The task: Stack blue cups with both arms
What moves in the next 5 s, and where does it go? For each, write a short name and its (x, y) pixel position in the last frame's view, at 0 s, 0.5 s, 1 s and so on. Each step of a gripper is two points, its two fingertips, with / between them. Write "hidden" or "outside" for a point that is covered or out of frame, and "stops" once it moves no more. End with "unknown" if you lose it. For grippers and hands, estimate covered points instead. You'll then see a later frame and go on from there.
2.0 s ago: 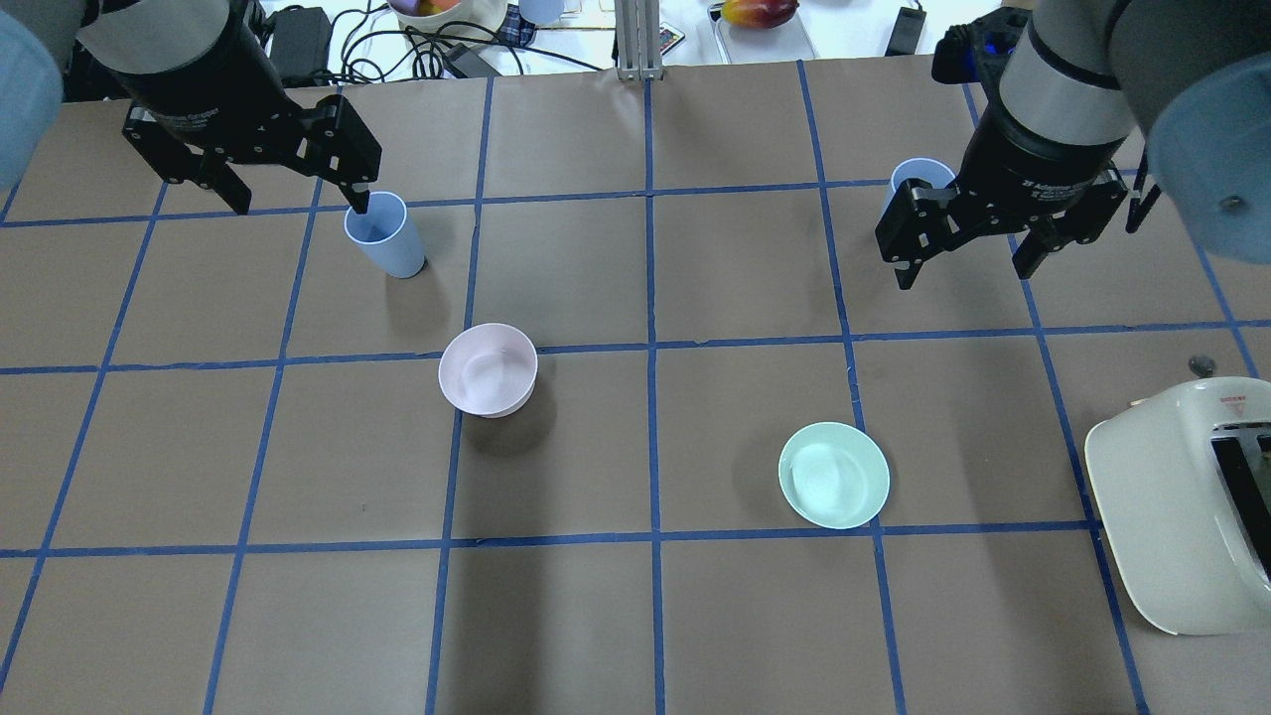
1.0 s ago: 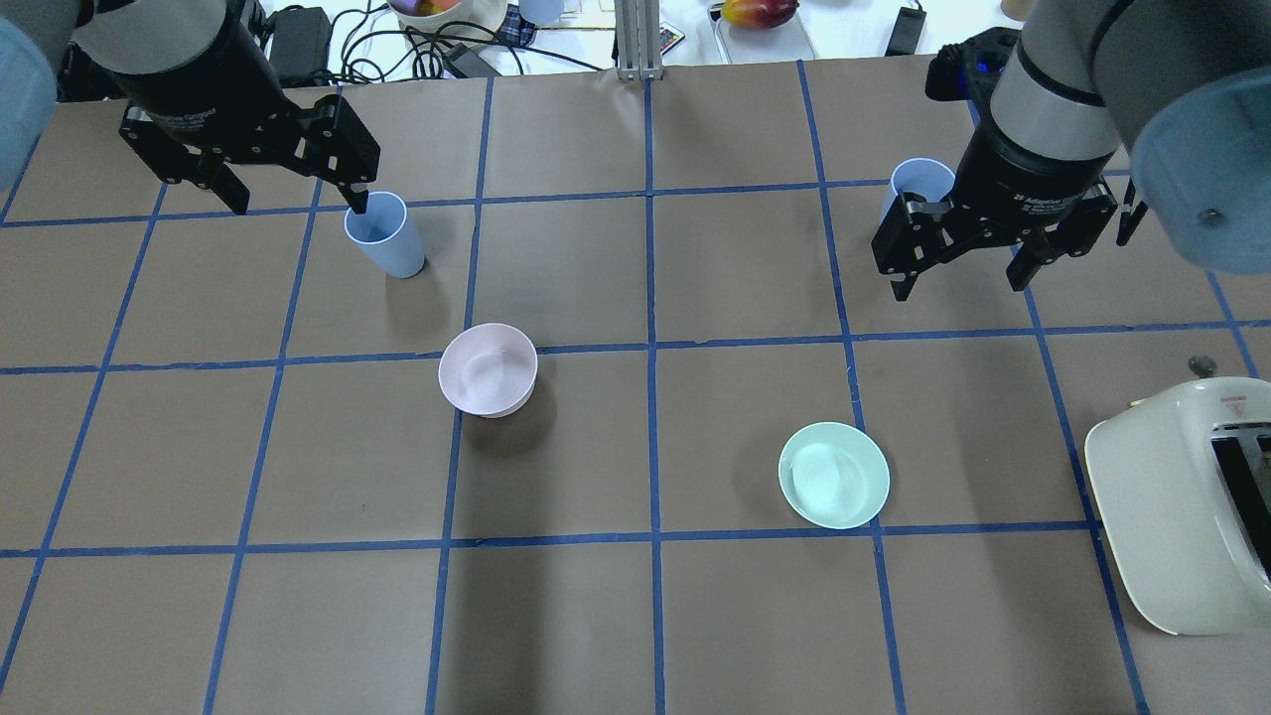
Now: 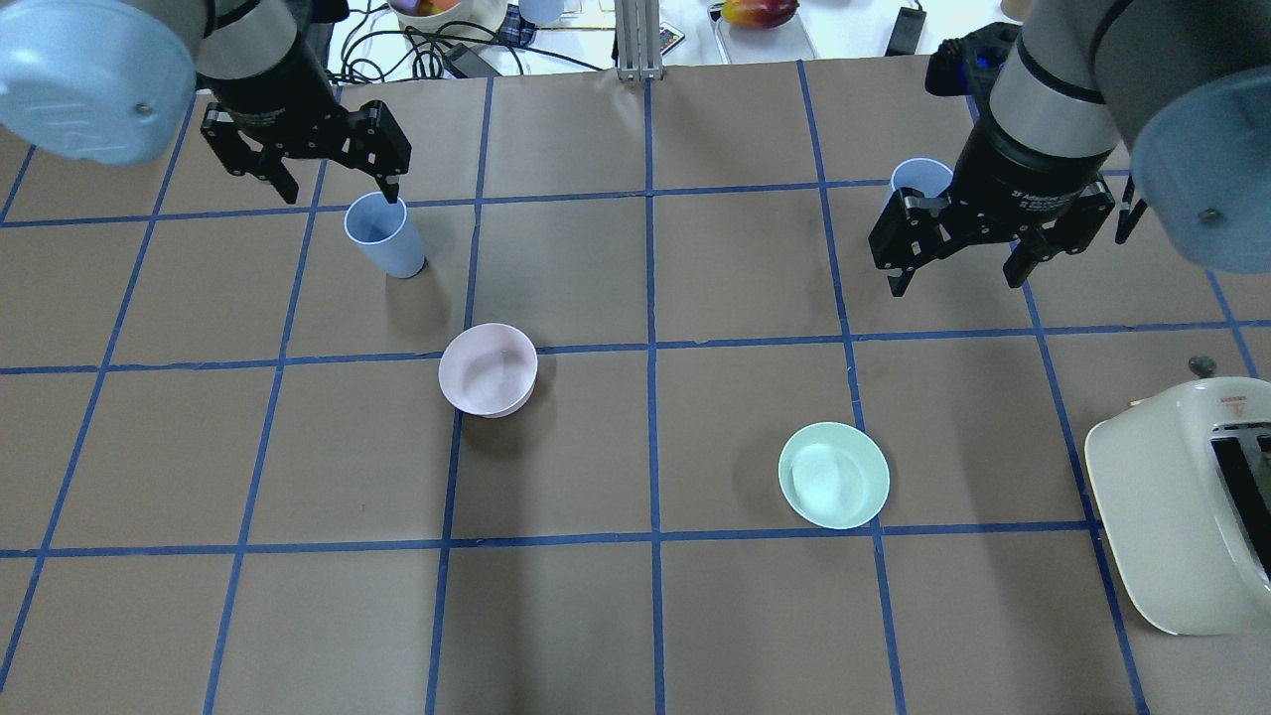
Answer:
blue cup: (385, 232) (385, 232) (386, 233) (387, 234) (397, 219) (468, 207) (614, 235) (651, 258) stops
robot's left gripper: (298, 197)/(391, 195) (367, 192)/(440, 195) (379, 209)/(443, 215) (402, 220)/(423, 222) (420, 207)/(424, 207) (519, 193)/(523, 193) (647, 223)/(651, 222) (679, 245)/(683, 245) (672, 256)/(675, 255) (620, 225)/(667, 218) (488, 175)/(583, 165)
robot's right gripper: (898, 286)/(1003, 279) (898, 284)/(1004, 276) (897, 273)/(1002, 265) (902, 276)/(1004, 263) (941, 241)/(1032, 222) (977, 195)/(1060, 182) (966, 180)/(1044, 166) (956, 164)/(1031, 152) (936, 173)/(1006, 163) (926, 196)/(992, 188) (937, 207)/(973, 203)

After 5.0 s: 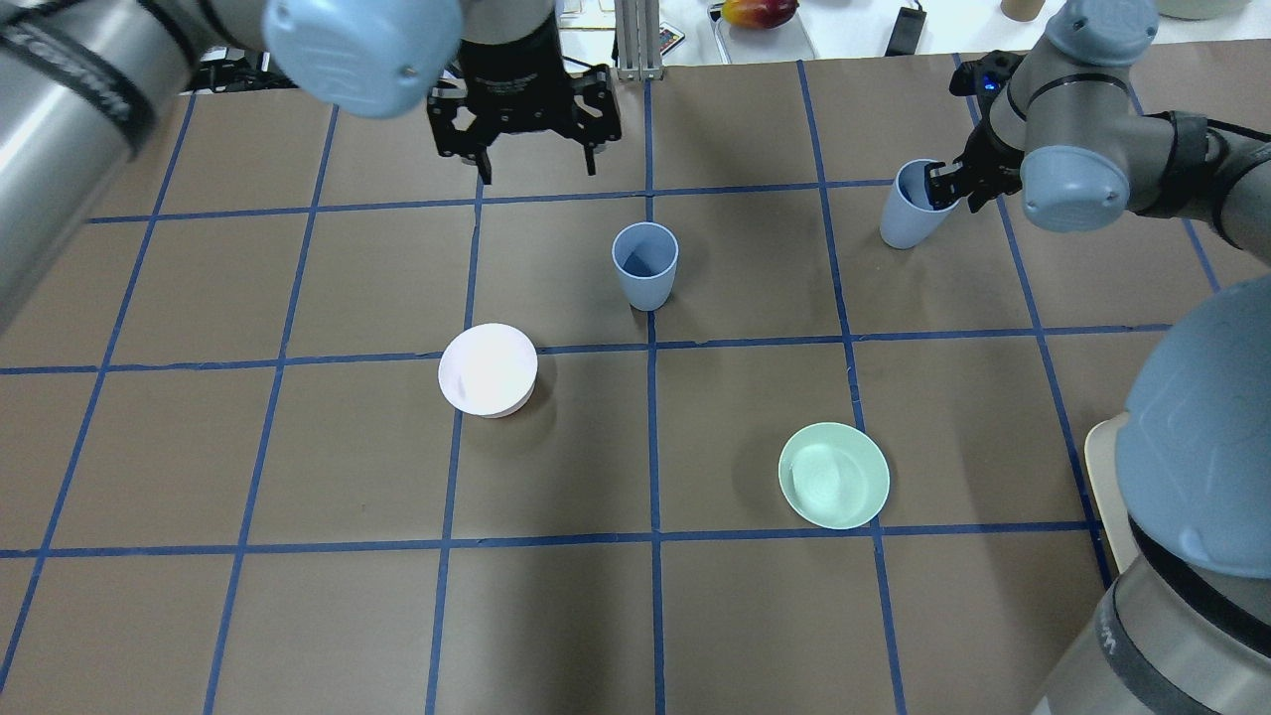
blue cup: (918, 203) (930, 211) (924, 198) (820, 191) (680, 201) (660, 204) (650, 209) (647, 220) (647, 226) (644, 235) (641, 242)
robot's left gripper: (475, 175)/(572, 165) (320, 260)/(436, 247) (309, 280)/(420, 264) (277, 234)/(385, 216) (237, 217)/(346, 194) stops
robot's right gripper: (939, 208)/(971, 204) (956, 212)/(960, 212) (953, 198)/(957, 198) (839, 193)/(844, 194) (716, 209)/(721, 210) (690, 212)/(695, 213) (685, 218)/(689, 219) (683, 226)/(687, 227) (680, 226)/(686, 227) (666, 222)/(699, 230) (669, 183)/(749, 201)

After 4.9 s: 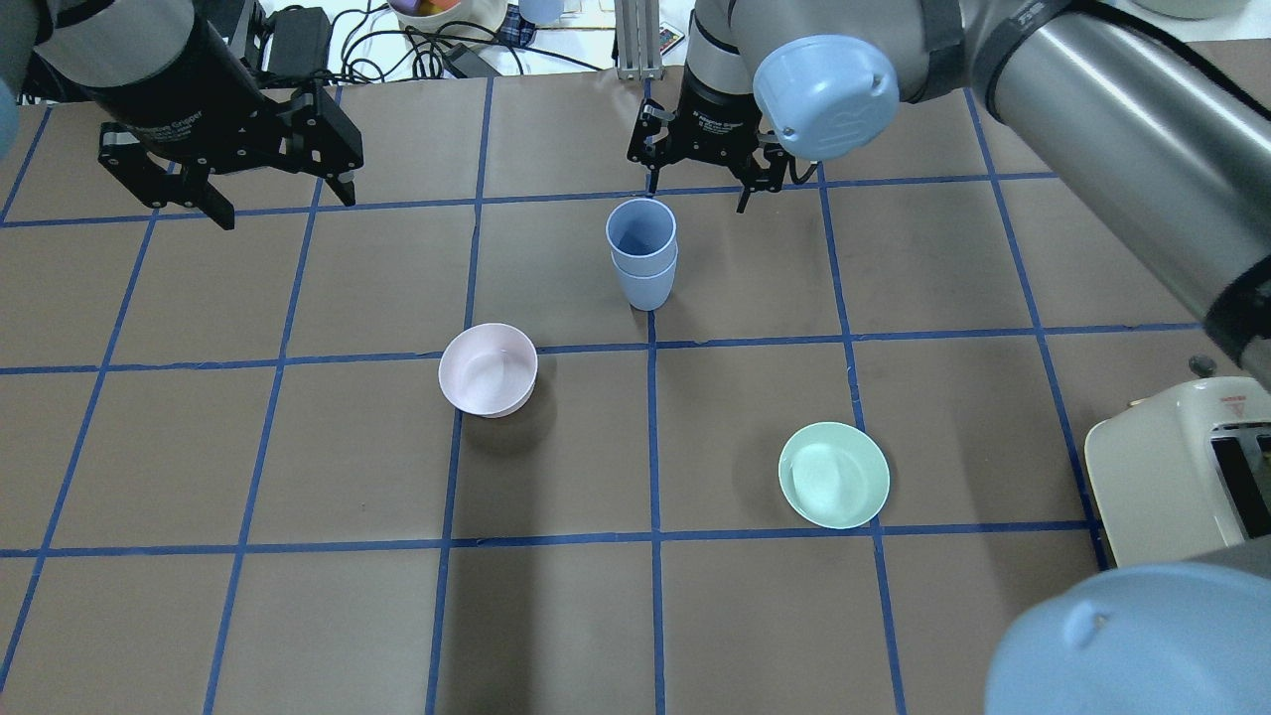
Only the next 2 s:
robot's right gripper: (659, 190)/(737, 209) (755, 169)/(848, 179) (847, 209)/(949, 204) (870, 268)/(974, 258) (876, 259)/(983, 250)

